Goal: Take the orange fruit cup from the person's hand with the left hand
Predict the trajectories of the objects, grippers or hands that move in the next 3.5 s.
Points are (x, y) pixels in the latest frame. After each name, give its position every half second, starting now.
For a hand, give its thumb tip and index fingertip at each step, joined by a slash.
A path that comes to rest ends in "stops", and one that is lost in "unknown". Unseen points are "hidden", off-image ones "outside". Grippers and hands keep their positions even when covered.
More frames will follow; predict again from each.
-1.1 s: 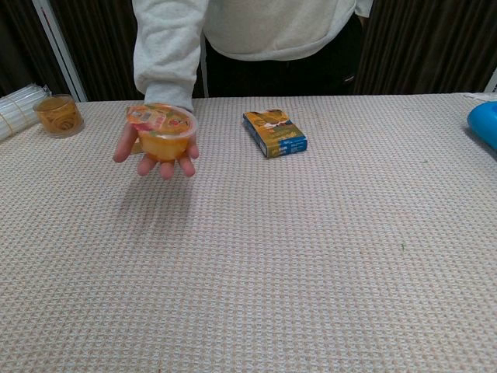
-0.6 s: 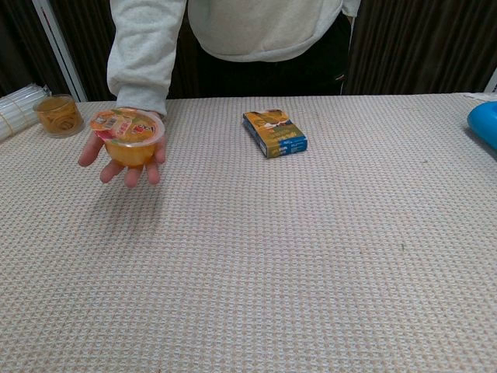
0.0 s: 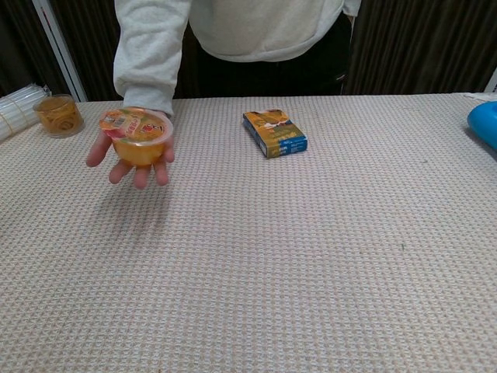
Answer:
orange fruit cup: (138, 136) (141, 132) (141, 129) (144, 128) (152, 106) (92, 129) (43, 215) (62, 242)
left robot hand: outside (52, 143)/(95, 74) (132, 145)/(161, 93) (148, 150)/(169, 108) (159, 129)/(180, 81) (97, 157)/(128, 103) (42, 245)/(84, 192) (59, 271)/(98, 222)
person's hand: (90, 164)/(113, 182) (92, 160)/(116, 177) (91, 157)/(116, 173) (94, 161)/(118, 178) (96, 163)/(124, 178) (102, 158)/(131, 173) (104, 151)/(133, 167) (102, 148)/(133, 165)

